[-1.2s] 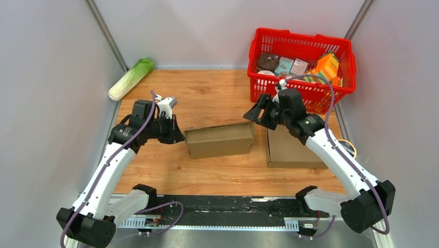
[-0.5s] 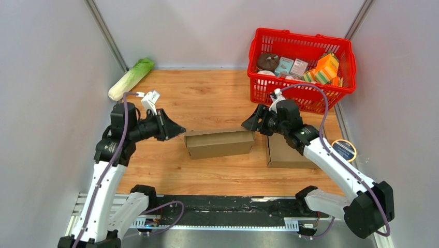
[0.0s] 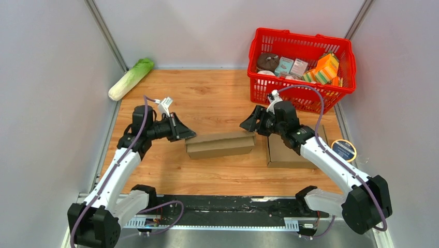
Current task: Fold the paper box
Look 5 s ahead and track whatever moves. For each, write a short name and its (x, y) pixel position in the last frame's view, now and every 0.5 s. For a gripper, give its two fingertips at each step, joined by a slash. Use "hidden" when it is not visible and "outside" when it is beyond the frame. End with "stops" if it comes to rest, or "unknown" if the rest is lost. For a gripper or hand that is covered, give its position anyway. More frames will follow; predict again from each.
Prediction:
brown cardboard box: (220, 145) (224, 180) (224, 180) (220, 174) (212, 164) (212, 162) (209, 157) (211, 156) (211, 155) (213, 155) (215, 153)
robot's left gripper: (195, 133)/(195, 133) (188, 131)/(192, 130) (195, 142)/(199, 141) (217, 131)/(217, 130) (209, 130)/(209, 130) (191, 132)/(191, 132) (198, 137)/(198, 137) (191, 125)/(192, 125) (200, 128)/(200, 128) (195, 126)/(195, 126) (201, 126)/(201, 126)
robot's right gripper: (240, 125)/(250, 128) (238, 122)/(253, 125) (232, 179)/(242, 172) (238, 197)/(238, 197) (241, 161)/(241, 161) (245, 158)/(245, 158) (235, 155)/(236, 155) (249, 142)/(249, 142) (240, 137)/(240, 137) (246, 137)/(246, 137) (239, 132)/(240, 132)

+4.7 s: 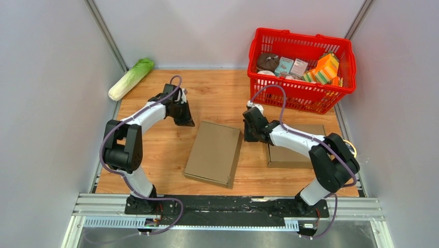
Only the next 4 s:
brown cardboard box: (214, 154) (217, 151) (217, 151) (216, 151) (217, 151) (217, 150) (219, 147) (227, 145) (235, 145)
robot's left gripper: (194, 125)/(194, 125) (197, 125)/(198, 124) (187, 155)/(188, 155) (192, 157)/(193, 157) (191, 159)/(191, 159) (195, 161)/(195, 161) (187, 143)/(191, 141) (207, 140)/(212, 138) (218, 138)/(222, 137)
robot's right gripper: (246, 137)/(246, 137) (244, 130)/(244, 130) (242, 166)/(242, 166) (238, 178)/(238, 178) (240, 172)/(240, 172) (237, 175)/(237, 175) (247, 147)/(260, 148) (234, 137)/(245, 138) (244, 138)/(258, 139)

